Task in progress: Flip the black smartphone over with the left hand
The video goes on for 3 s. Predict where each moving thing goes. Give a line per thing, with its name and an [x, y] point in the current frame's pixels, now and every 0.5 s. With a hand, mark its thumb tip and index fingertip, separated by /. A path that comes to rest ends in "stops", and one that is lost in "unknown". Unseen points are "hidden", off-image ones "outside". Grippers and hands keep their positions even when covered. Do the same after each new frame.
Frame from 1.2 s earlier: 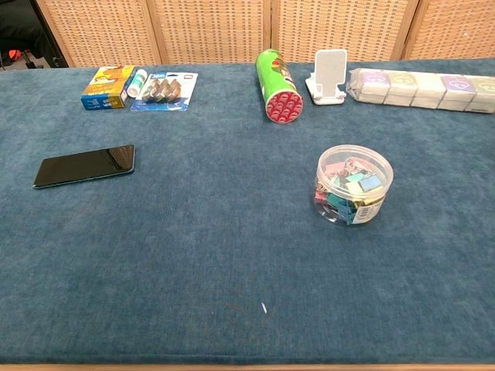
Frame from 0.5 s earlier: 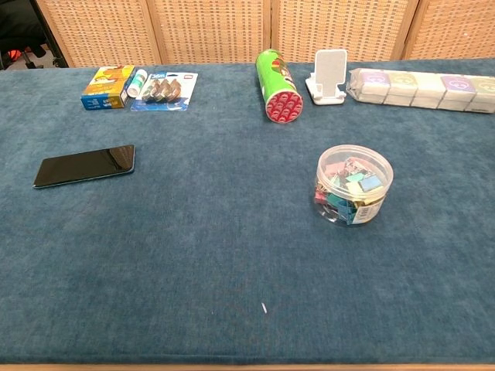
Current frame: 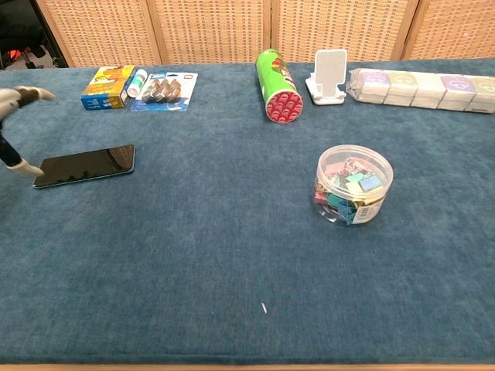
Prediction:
left robot hand: [42, 173]/[53, 97] [72, 187]/[85, 115] [76, 188]/[90, 136] [75, 187]/[90, 153] [70, 177]/[93, 143] [63, 160]/[92, 113] [51, 142]/[73, 70]

